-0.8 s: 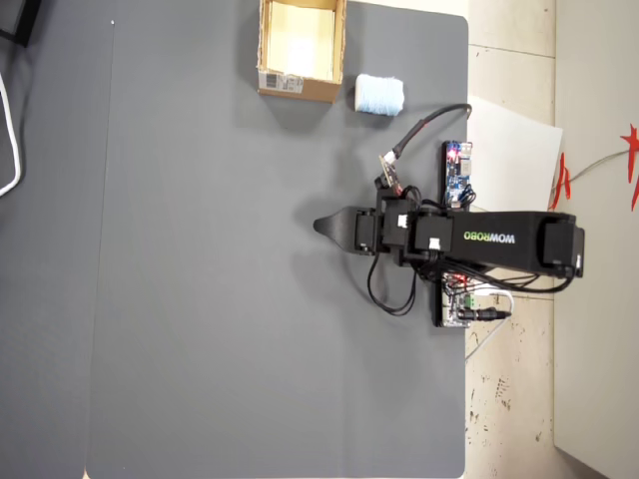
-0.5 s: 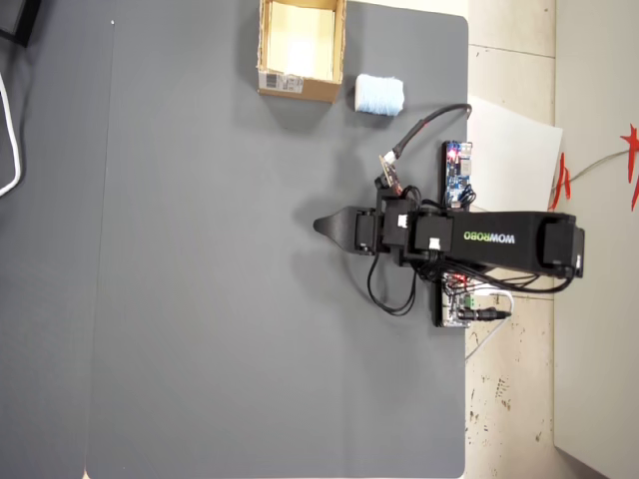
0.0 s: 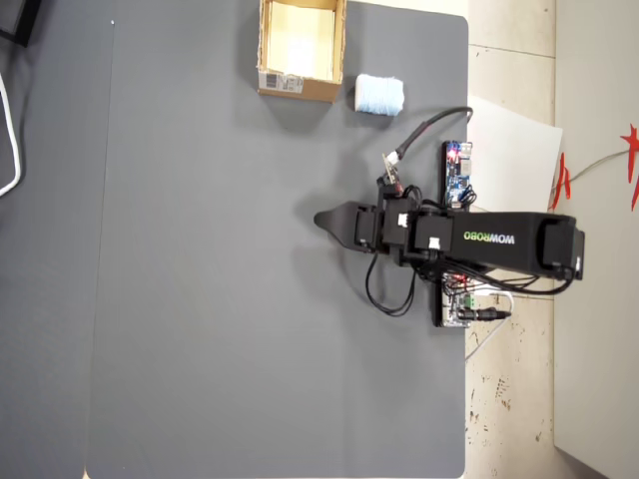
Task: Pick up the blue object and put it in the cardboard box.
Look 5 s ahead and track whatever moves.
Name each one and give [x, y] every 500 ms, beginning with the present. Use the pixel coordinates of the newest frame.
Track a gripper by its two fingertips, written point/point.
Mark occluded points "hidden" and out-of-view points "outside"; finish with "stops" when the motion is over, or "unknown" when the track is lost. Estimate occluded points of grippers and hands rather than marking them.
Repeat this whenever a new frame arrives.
light blue spool of thread: [379, 95] [379, 95] [379, 95] [379, 95] [379, 95] [380, 91] [380, 80] [383, 76] [379, 73] [352, 51] [322, 29]
black robot gripper: [315, 219]/[319, 222] [323, 175]/[333, 202] [337, 142]/[343, 183] [353, 107]/[354, 157] [367, 86]/[364, 132] [375, 66]/[370, 111] [375, 56]/[371, 97] [377, 57]/[375, 95] [370, 53]/[371, 92] [342, 30]/[344, 73] [323, 17]/[326, 62]

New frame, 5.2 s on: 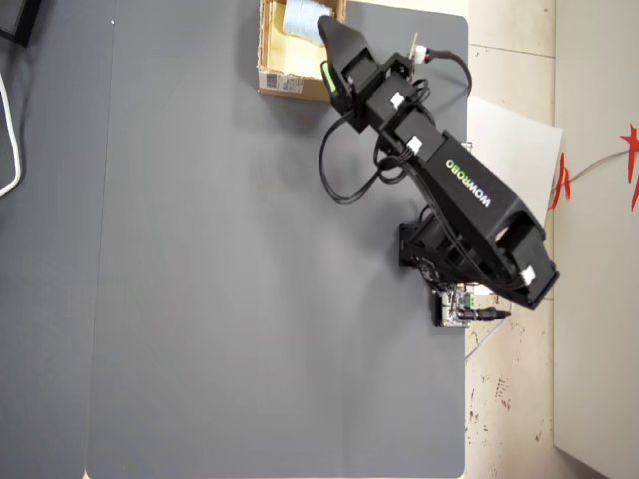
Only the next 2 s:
black robot gripper: [321, 18]/[323, 63] [305, 83]/[313, 116] [304, 183]/[312, 192] [312, 212]/[318, 217] [314, 218]/[319, 222]

